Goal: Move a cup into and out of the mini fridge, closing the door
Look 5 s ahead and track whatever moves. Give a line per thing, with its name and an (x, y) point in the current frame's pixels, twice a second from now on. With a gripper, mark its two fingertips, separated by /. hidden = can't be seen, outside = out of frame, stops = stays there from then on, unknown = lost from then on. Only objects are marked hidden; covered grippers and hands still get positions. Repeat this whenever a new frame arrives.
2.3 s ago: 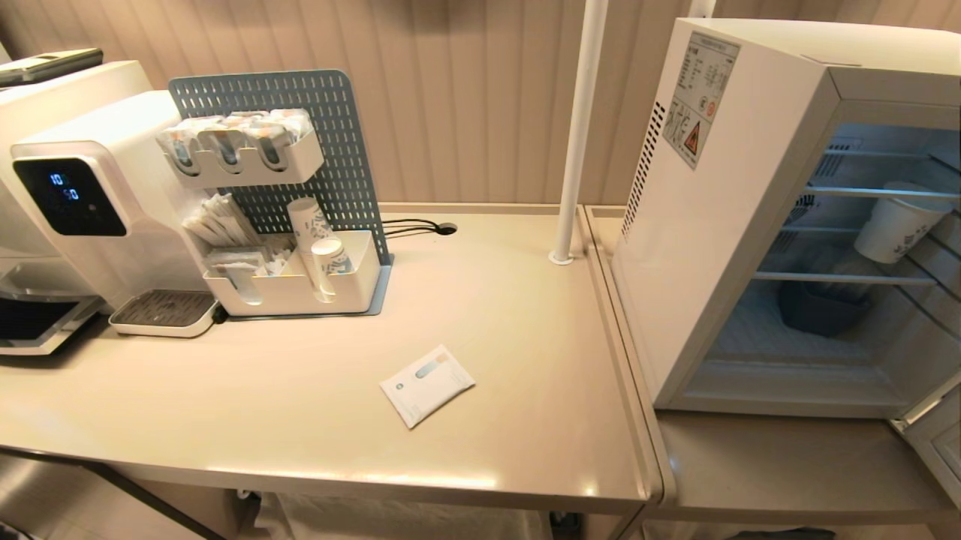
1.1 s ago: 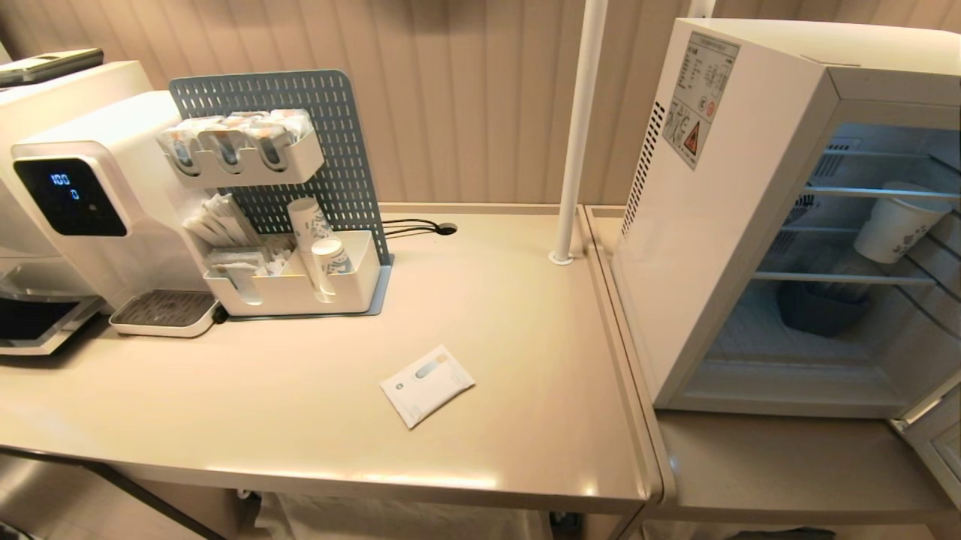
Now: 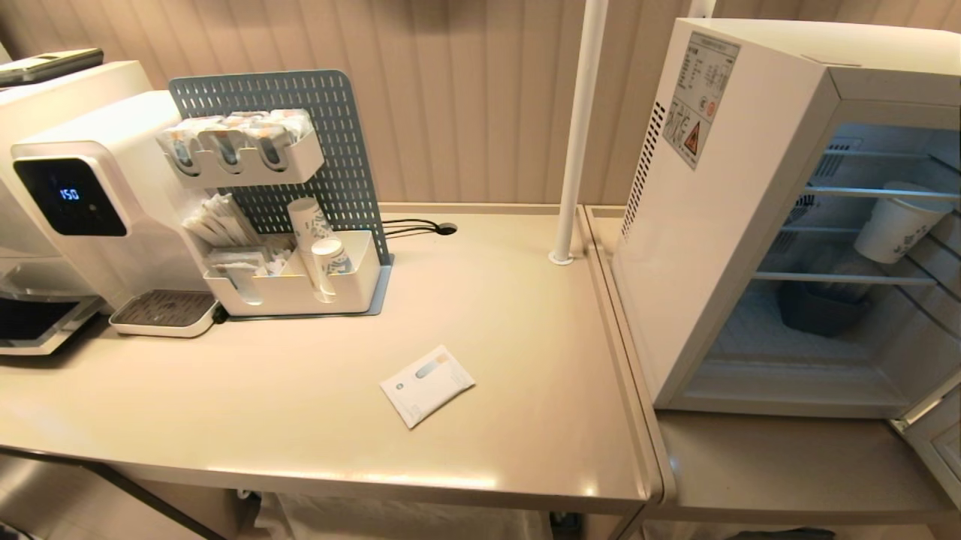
mini fridge glass door: (939, 442) (934, 427) (920, 369) (912, 341) (905, 322) (905, 322) (905, 322) (899, 313) (891, 304) (898, 340) (908, 379)

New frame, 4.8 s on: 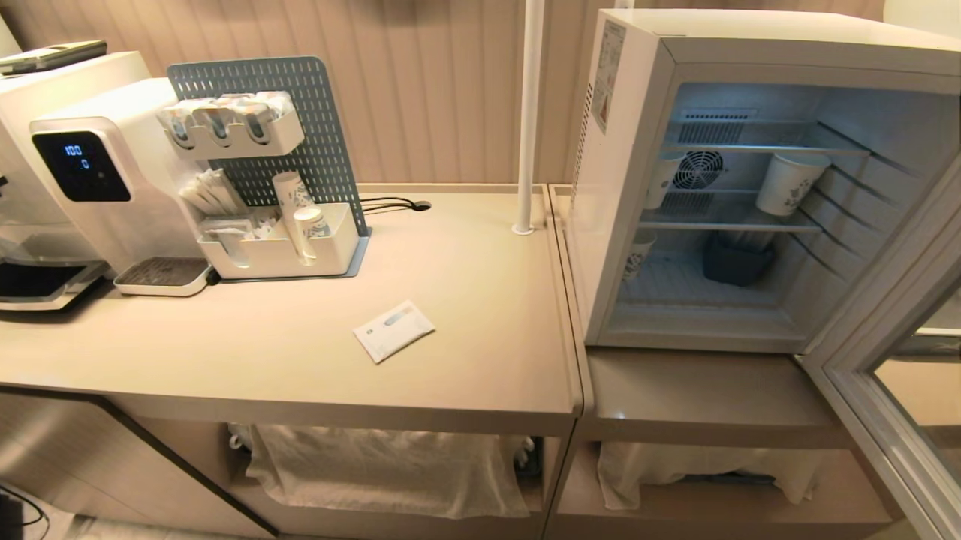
small lidded yogurt cup: hidden hidden hidden hidden (830, 343) (759, 331) (717, 331) (697, 322) (693, 313) (695, 310) (702, 312)
mini fridge glass door: (905, 370) (911, 390) stops
robot's right gripper: outside outside outside (926, 385)/(956, 382) (791, 344)/(817, 343) (730, 329)/(755, 329) (694, 326)/(716, 327) (680, 318)/(700, 319) (684, 317)/(705, 318) (687, 318)/(707, 319) (695, 312)/(715, 314)

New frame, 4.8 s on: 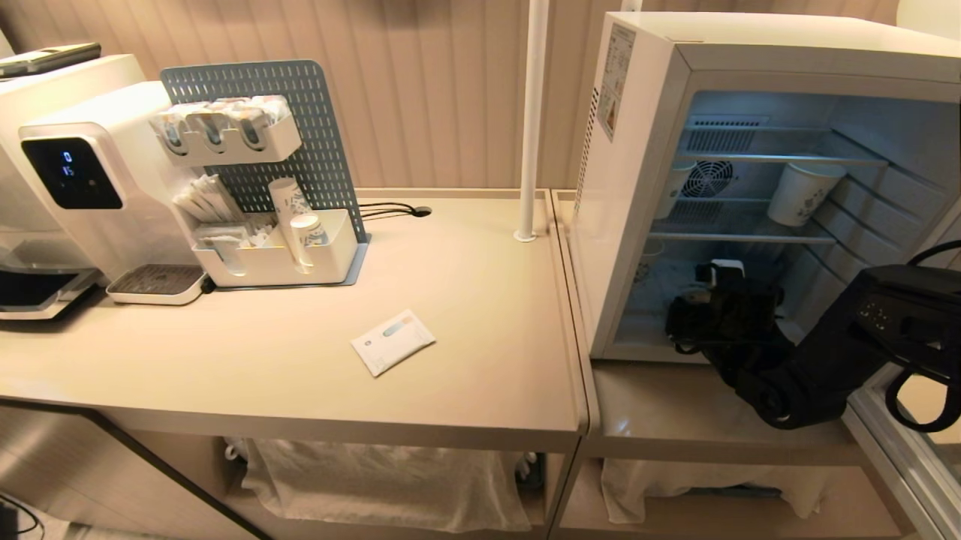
small lidded yogurt cup: (697, 310) (709, 314) (710, 315) (702, 321) (699, 333) (701, 341) (698, 339) (697, 333) (698, 331) stops
robot's right gripper: (690, 316)/(710, 317) (698, 308)/(719, 309) (697, 306)/(719, 307) (690, 309)/(712, 311) (686, 322)/(708, 323) (686, 350)/(707, 351) (684, 349)/(706, 350) (684, 339)/(705, 340) (683, 336)/(704, 337) (681, 336)/(706, 337) (677, 336)/(716, 337)

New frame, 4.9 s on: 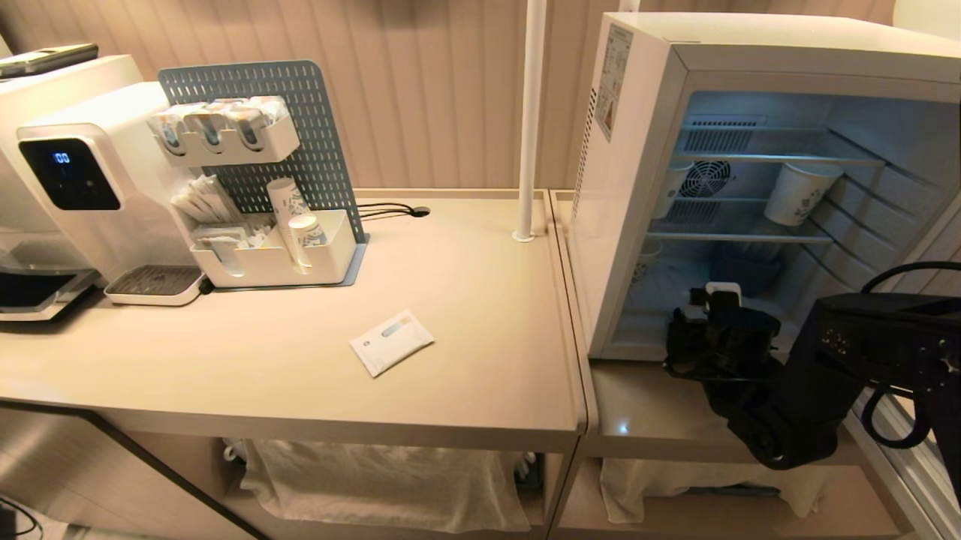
robot's right gripper: (677, 336)/(714, 337) (680, 334)/(730, 335) (687, 334)/(751, 336) (699, 346)/(774, 347) (761, 367)/(813, 368) (916, 321)/(918, 322) outside outside outside outside outside

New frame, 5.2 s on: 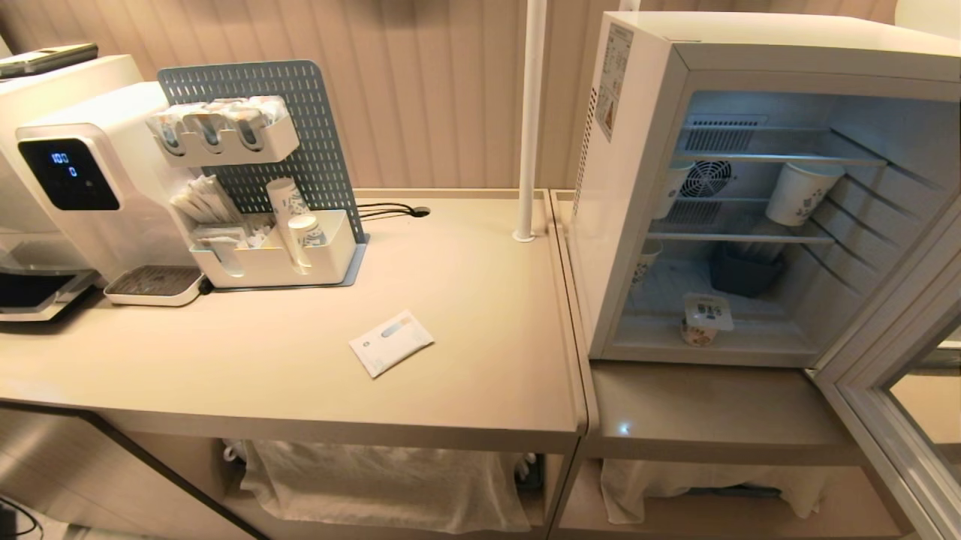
small lidded yogurt cup: (707, 318) (707, 318) (699, 307) (680, 281) (667, 259) (643, 254) (594, 255) (552, 256) (539, 257) stops
mini fridge glass door: (911, 390) (911, 390) (907, 371) (895, 325) (885, 291) (874, 277) (847, 269) (816, 264) (761, 257) (695, 248) (629, 234)
robot's right gripper: outside outside outside outside outside outside outside outside outside (922, 401)/(921, 400) (855, 399)/(854, 397)

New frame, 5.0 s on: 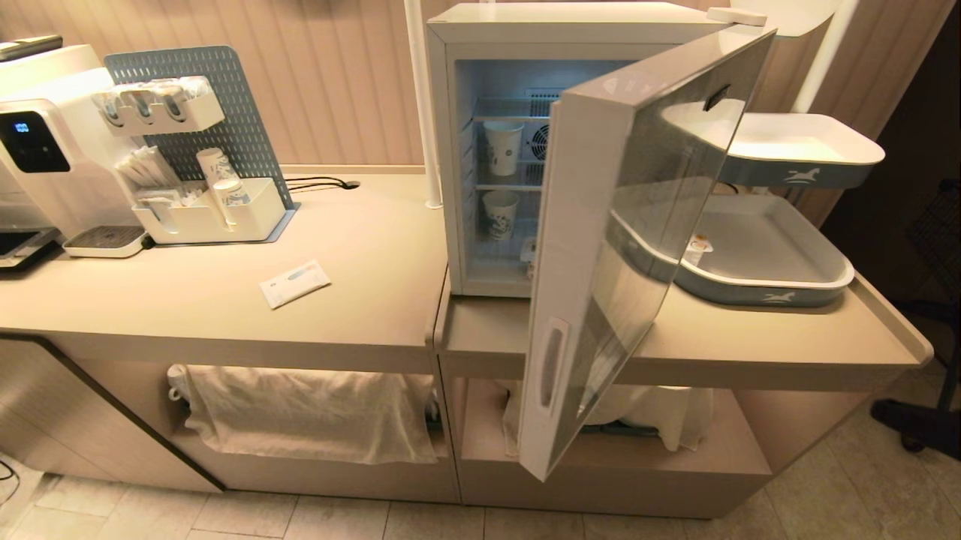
mini fridge glass door: (629, 234) (593, 211) (578, 194) (578, 179) (578, 179) (578, 179) (578, 179) (578, 179) (578, 179) (580, 183) (584, 188)
robot's right gripper: (855, 399)/(854, 397) (662, 279)/(663, 279) (575, 253)/(576, 253) (564, 259)/(565, 259) (568, 267)/(569, 267) (677, 238)/(679, 238) outside outside outside outside outside

